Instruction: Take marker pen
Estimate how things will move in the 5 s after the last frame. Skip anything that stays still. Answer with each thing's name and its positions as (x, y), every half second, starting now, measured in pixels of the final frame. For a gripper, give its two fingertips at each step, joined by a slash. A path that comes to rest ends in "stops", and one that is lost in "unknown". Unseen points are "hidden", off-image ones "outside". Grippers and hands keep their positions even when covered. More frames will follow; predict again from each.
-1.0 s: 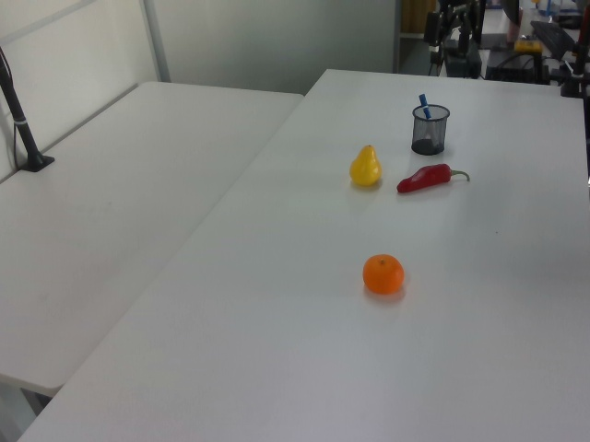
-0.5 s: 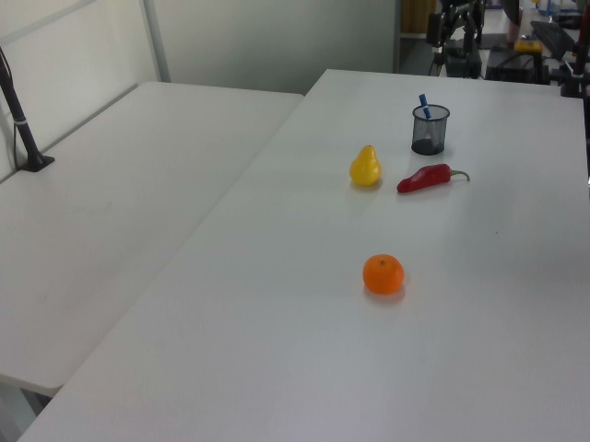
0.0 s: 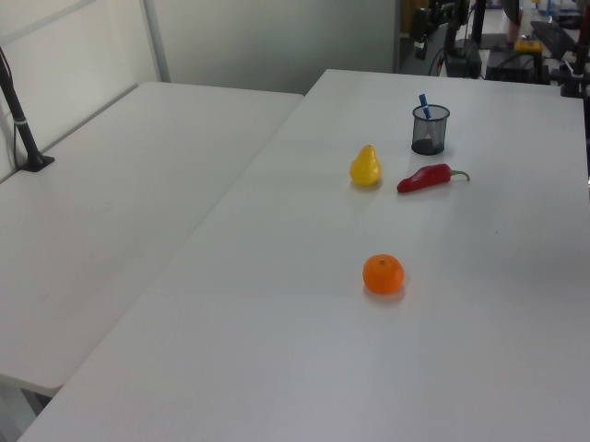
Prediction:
blue and white marker pen: (430, 122) (430, 122) (430, 122) (430, 122) (430, 122) (427, 109) (418, 62) (411, 91) (423, 125) (429, 169) (433, 196)
gripper: (445, 48)/(419, 58) (432, 63)/(405, 72) (420, 72)/(393, 81) (431, 90)/(409, 100) (426, 99)/(414, 104) (419, 89)/(414, 91) (412, 34)/(407, 35) (397, 66)/(393, 67) (402, 100)/(398, 102) (404, 155)/(401, 158) (406, 185)/(404, 189)

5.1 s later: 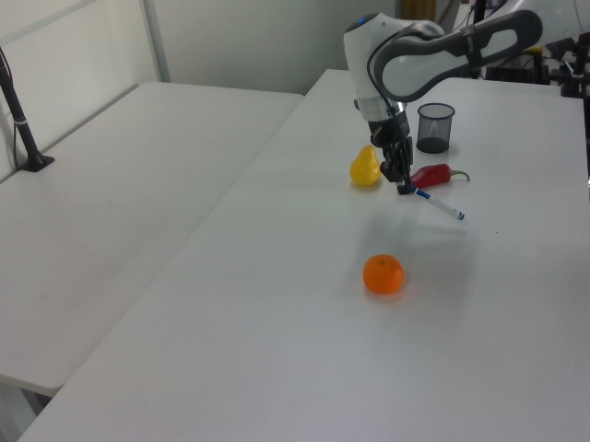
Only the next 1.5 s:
blue and white marker pen: (433, 201) (431, 212) (427, 219) (427, 219)
gripper: (407, 189)/(404, 193) (406, 197)/(404, 201) (406, 191)/(398, 207) (402, 169)/(390, 191)

